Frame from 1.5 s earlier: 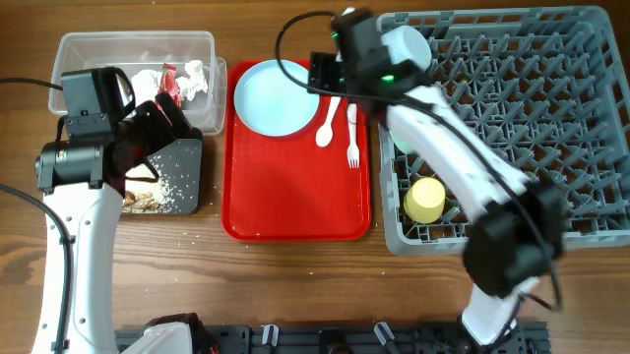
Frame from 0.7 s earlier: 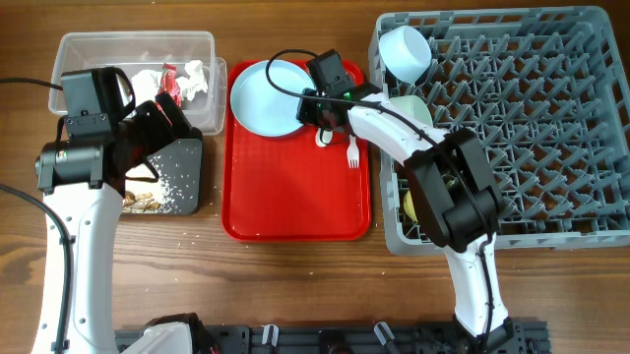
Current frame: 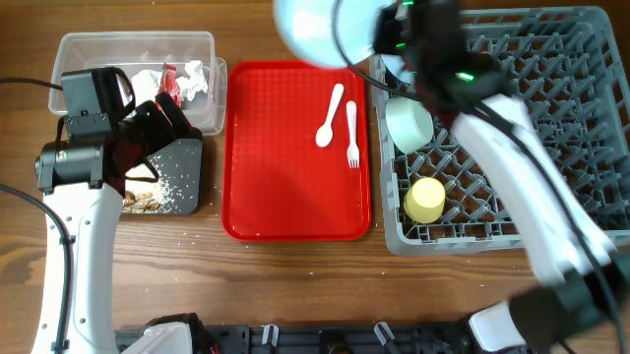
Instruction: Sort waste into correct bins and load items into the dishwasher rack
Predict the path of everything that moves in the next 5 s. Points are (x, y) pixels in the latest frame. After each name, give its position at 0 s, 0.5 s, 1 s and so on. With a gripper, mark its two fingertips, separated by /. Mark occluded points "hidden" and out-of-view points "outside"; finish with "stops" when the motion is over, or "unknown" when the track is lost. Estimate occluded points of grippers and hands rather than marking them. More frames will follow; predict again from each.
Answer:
light blue plate: (330, 14) hidden hidden hidden (463, 51) stops
white plastic spoon: (329, 117) (329, 117) (329, 117) (329, 117) (329, 117) (329, 117) (329, 117) (328, 116) (321, 116) (380, 124) (486, 138)
robot's right gripper: (399, 8)/(400, 8) (560, 11)/(560, 11) (521, 18)/(522, 18) (507, 24)/(508, 24) (468, 34)/(509, 24) (343, 51)/(383, 50) (311, 117)/(337, 123) (320, 117)/(335, 122) (321, 117)/(321, 117) (347, 59)/(348, 59) (481, 142)/(482, 142)

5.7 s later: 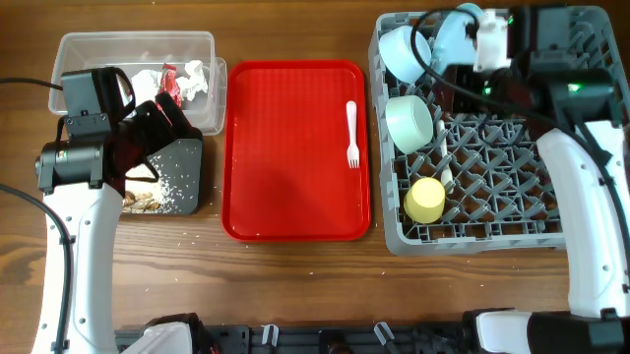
white plastic fork: (352, 136) (352, 136) (352, 136) (351, 136) (350, 137) (350, 139) (352, 118) (339, 140) stops
robot's right gripper: (432, 85)/(454, 85) (331, 96)/(358, 91) (327, 118)/(349, 113) (340, 127)/(355, 125) (347, 133)/(355, 132) (351, 137)/(354, 137) (371, 92)/(374, 91) (452, 100)/(455, 100) (321, 106)/(363, 119) (313, 130)/(344, 141) (322, 135)/(340, 145)

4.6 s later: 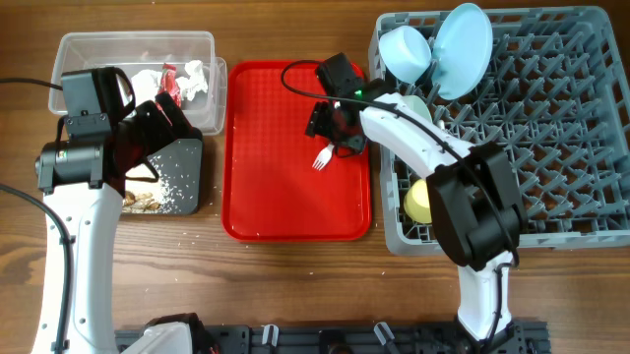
white plastic fork: (335, 142) (335, 142) (322, 138) (396, 124) (477, 137) (474, 162) (460, 171) stops
robot's right gripper: (315, 130)/(344, 141) (323, 136)/(338, 144) (317, 138)/(318, 138) (381, 93)/(382, 93) (482, 149)/(484, 149) (466, 146)/(493, 144) (502, 106)/(581, 103) (495, 93)/(567, 95) (455, 167)/(512, 164) (447, 180)/(499, 178) (447, 180)/(499, 178)

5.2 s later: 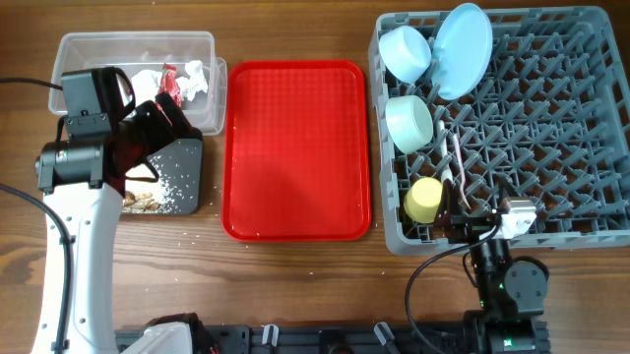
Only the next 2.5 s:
robot's left gripper: (133, 139)/(180, 112) (128, 130)/(177, 112) (145, 179)/(193, 170) (151, 182)/(201, 178) (158, 190)/(207, 185) (158, 190)/(207, 185)

